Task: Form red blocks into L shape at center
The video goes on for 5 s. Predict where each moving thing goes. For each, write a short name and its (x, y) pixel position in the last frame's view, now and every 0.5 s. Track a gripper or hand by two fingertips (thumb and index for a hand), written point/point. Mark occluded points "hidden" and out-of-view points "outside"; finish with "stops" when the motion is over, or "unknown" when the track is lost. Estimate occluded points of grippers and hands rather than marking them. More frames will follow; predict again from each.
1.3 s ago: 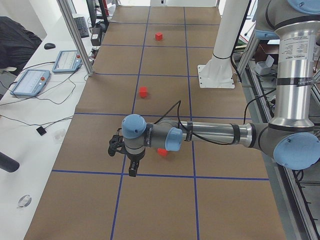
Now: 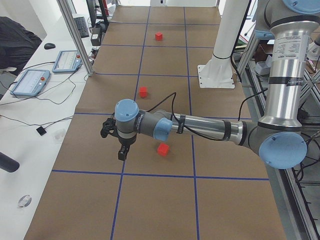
red block: (143, 92) (143, 92) (143, 92) (143, 92) (143, 92) (143, 92) (142, 90) (139, 83) (136, 77) (137, 73) (143, 71)
robot's left gripper: (121, 151)/(129, 136) (117, 122)/(124, 109) (129, 98)/(132, 87) (141, 89)/(142, 80) (141, 91)/(142, 82) (141, 93)/(143, 85) (143, 95)/(145, 87) (144, 93)/(145, 89) (139, 85)/(140, 80) (137, 72)/(137, 68) (144, 70)/(145, 65)

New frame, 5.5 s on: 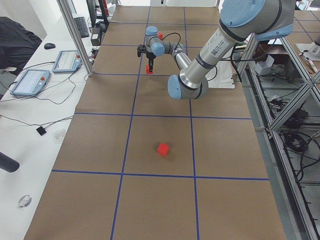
red block: (149, 70) (152, 71) (155, 72) (155, 72) (156, 73) (157, 73) (157, 73) (157, 73) (157, 73) hidden hidden
robot's left gripper: (150, 72)/(151, 67) (154, 73)/(154, 68) (156, 73)/(157, 69) (157, 74)/(158, 70) (157, 74)/(158, 69) (155, 70)/(155, 62) (142, 70)/(144, 62) (129, 90)/(132, 81) (127, 97)/(131, 88) (125, 104)/(129, 94) (125, 106)/(130, 96)
robot's right gripper: (163, 3)/outside (163, 4)/(163, 0) (163, 4)/(163, 0) (163, 4)/(163, 0) (163, 4)/(163, 0) (162, 3)/outside (158, 4)/(158, 0) (160, 12)/(157, 8) (163, 22)/(159, 19) (164, 30)/(159, 26) (161, 34)/(156, 30)

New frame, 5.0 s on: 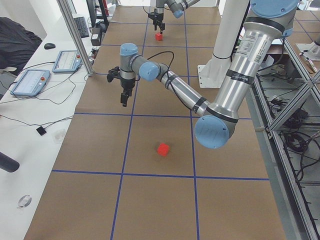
red block: (158, 36) (158, 36) (158, 36) (158, 34) (157, 32) (158, 37) (160, 45) hidden hidden hidden hidden
robot's left gripper: (125, 106)/(130, 96) (125, 106)/(130, 96) (125, 106)/(130, 96) (125, 105)/(130, 96) (125, 104)/(130, 95) (127, 107)/(132, 97) (129, 109)/(135, 99) (130, 110)/(135, 100) stops
robot's right gripper: (161, 34)/(156, 30) (161, 35)/(156, 31) (161, 37)/(156, 34) (162, 39)/(157, 35) (159, 35)/(156, 33) (155, 31)/(153, 29) (159, 46)/(158, 43) (169, 61)/(169, 58) (167, 72)/(167, 68) (165, 73)/(166, 69) (164, 73)/(165, 69)

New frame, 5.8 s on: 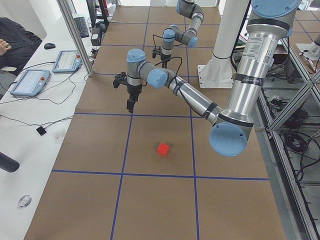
human hand: (5, 42)/(11, 47) (8, 44)/(17, 51) (6, 44)/(14, 51) (4, 44)/(9, 50) (2, 43)/(4, 49) (3, 43)/(7, 48) (6, 43)/(10, 48) outside outside outside outside
robot's left gripper: (131, 112)/(136, 101) (131, 112)/(136, 102) (131, 112)/(136, 102) (131, 112)/(136, 101) (130, 111)/(136, 101) (130, 111)/(136, 101) (134, 114)/(139, 104) (142, 126)/(146, 114) (150, 143)/(154, 130) (158, 145)/(162, 132) (161, 150)/(166, 138)
robot's right gripper: (163, 74)/(164, 70) (163, 74)/(163, 70) (162, 74)/(163, 70) (162, 74)/(162, 70) (161, 74)/(162, 69) (160, 73)/(161, 67) (156, 65)/(158, 59) (153, 53)/(154, 47) (151, 48)/(151, 41) (150, 44)/(149, 38) (150, 43)/(149, 37)

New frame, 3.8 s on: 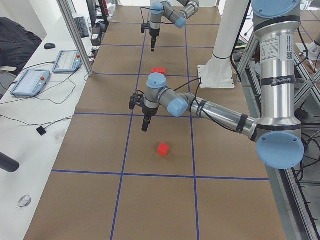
red block: (163, 149) (163, 149) (163, 149) (163, 149) (163, 149) (163, 149) (163, 149) (163, 149) (163, 149) (156, 135) (149, 119)
robot's left gripper: (146, 135)/(150, 123) (155, 145)/(159, 132) (159, 146)/(164, 134) (162, 153)/(167, 141) (161, 157)/(166, 145) (161, 157)/(166, 144) (161, 156)/(166, 143) (162, 157)/(168, 145) (163, 155)/(166, 147) (162, 145)/(164, 137) (151, 121)/(149, 114)
robot's right gripper: (152, 50)/(153, 44) (150, 46)/(150, 39) (150, 43)/(149, 37) stops

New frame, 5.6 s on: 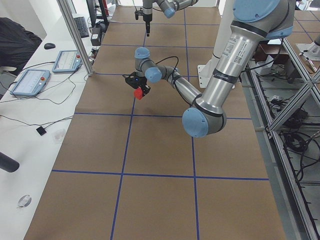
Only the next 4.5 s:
red block: (138, 93) (142, 88) (145, 83) (149, 78) (152, 78) (152, 78) (152, 77) (153, 76) stops
robot's left gripper: (143, 96)/(138, 92) (148, 88)/(142, 86) (148, 82)/(141, 81) (154, 79)/(147, 79) (156, 78)/(150, 78) (156, 78)/(149, 78) (156, 77)/(150, 77) stops
robot's right gripper: (148, 36)/(148, 30) (149, 29)/(147, 23) (150, 26)/(148, 21) stops

